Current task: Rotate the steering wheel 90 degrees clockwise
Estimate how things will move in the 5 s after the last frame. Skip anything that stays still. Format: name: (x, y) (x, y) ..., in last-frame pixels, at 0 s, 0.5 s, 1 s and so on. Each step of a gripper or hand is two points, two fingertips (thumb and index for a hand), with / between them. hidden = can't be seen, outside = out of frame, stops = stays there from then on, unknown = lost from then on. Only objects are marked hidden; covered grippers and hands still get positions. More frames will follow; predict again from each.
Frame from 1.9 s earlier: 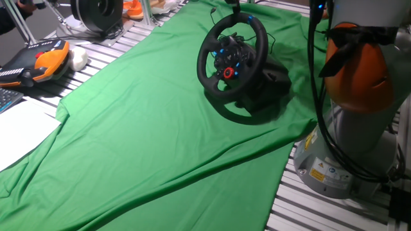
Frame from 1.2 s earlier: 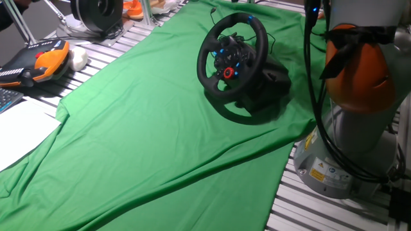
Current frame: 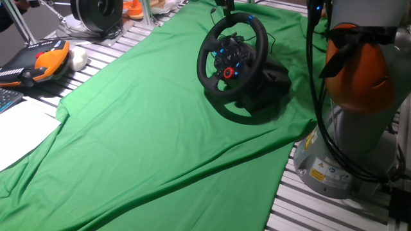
robot gripper: (227, 16)/(226, 12) (229, 18)/(227, 13) (229, 19)/(228, 14) (230, 14)/(229, 11) (233, 15)/(231, 11) (234, 17)/(233, 13) (235, 19)/(234, 14) (237, 20)/(235, 15) (240, 20)/(238, 15) (244, 18)/(242, 14) (246, 17)/(244, 13)

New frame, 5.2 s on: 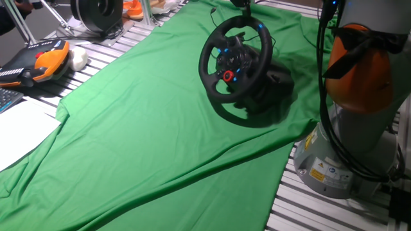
black steering wheel with base: (245, 65) (245, 66) (247, 65) (250, 63) stops
robot gripper: (247, 18)/(245, 14) (249, 20)/(247, 16) (247, 18)/(245, 13) (243, 14)/(241, 9) (240, 11)/(238, 6) (234, 10)/(234, 6) stops

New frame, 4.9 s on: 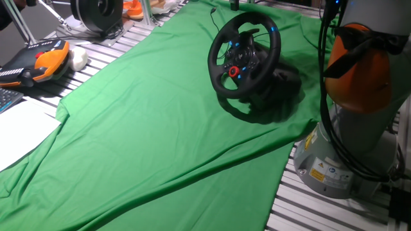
black steering wheel with base: (253, 62) (253, 62) (253, 62) (253, 62) (253, 62) (252, 61) (229, 45) (209, 41) (206, 39) (205, 38) (202, 42)
hand on the right: outside outside (264, 11)/(271, 24) (266, 20)/(262, 32) (257, 16)/(255, 40) (252, 15)/(252, 37) (228, 13)/(233, 23) (228, 14)/(233, 22) (234, 23)/(238, 38) (239, 33)/(243, 56) (237, 32)/(241, 58)
hand on the left: outside outside outside outside outside outside outside outside outside (198, 13)/(190, 19) (215, 27)/(205, 30)

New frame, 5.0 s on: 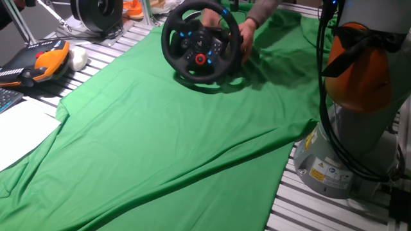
hand on the right: (237, 32)/(241, 58) (235, 31)/(241, 59) (240, 33)/(242, 58) (247, 25)/(250, 44) (254, 17)/(258, 30) outside outside outside outside outside outside
hand on the left: (215, 27)/(205, 30) (215, 19)/(204, 19) (211, 13)/(204, 13) outside outside outside outside outside outside outside outside

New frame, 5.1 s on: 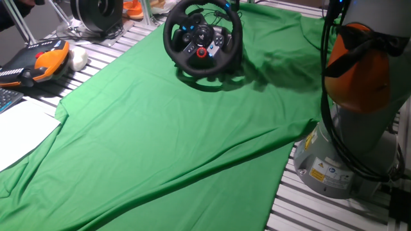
robot gripper: (236, 11)/(234, 6) (231, 11)/(230, 6) (219, 9)/(218, 4) (212, 9)/(211, 4) (209, 10)/(209, 5) (209, 10)/(209, 5) (209, 10)/(209, 5) (203, 4)/(203, 1) outside outside outside

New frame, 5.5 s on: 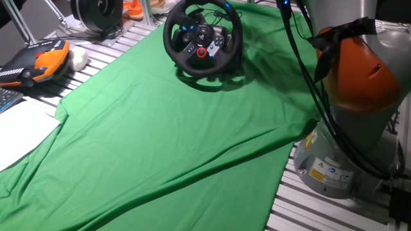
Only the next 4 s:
robot gripper: (192, 4)/(191, 0) (192, 4)/(191, 0) (192, 4)/(191, 0) (192, 4)/(192, 0) (194, 4)/(193, 0) (196, 3)/(196, 0) (196, 2)/(195, 0) (196, 2)/(195, 0) (202, 3)/(201, 0)

